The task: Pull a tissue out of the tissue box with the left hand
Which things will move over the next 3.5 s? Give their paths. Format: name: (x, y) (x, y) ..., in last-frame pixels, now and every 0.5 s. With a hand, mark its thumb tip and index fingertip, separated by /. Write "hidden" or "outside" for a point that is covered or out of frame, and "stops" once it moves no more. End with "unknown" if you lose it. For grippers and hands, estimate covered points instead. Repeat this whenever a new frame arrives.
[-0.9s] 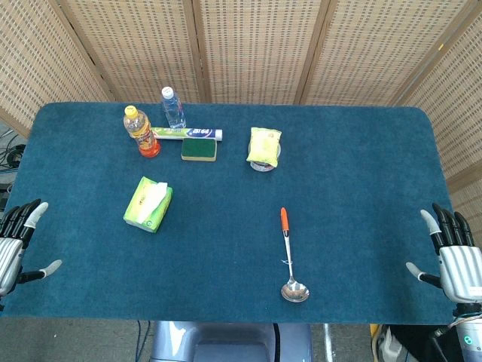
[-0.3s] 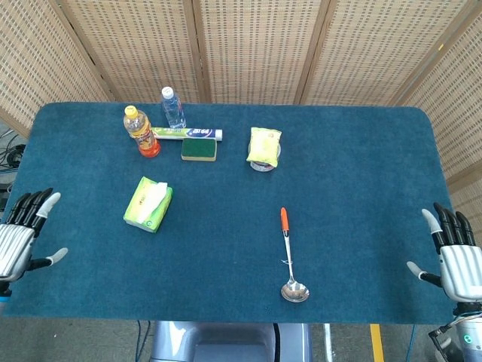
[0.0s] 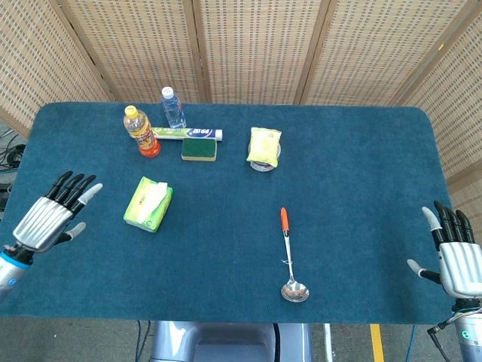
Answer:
white tissue: (153, 200) (153, 200) (153, 200) hidden (140, 177) (157, 168) (216, 210) (238, 205)
left robot hand: (84, 225)/(101, 186) (157, 203)/(169, 191) (169, 206)/(182, 193) (156, 199)/(161, 189) (141, 167)/(144, 157) (145, 153)/(149, 146) (215, 192)/(224, 184) (218, 204)/(249, 173)

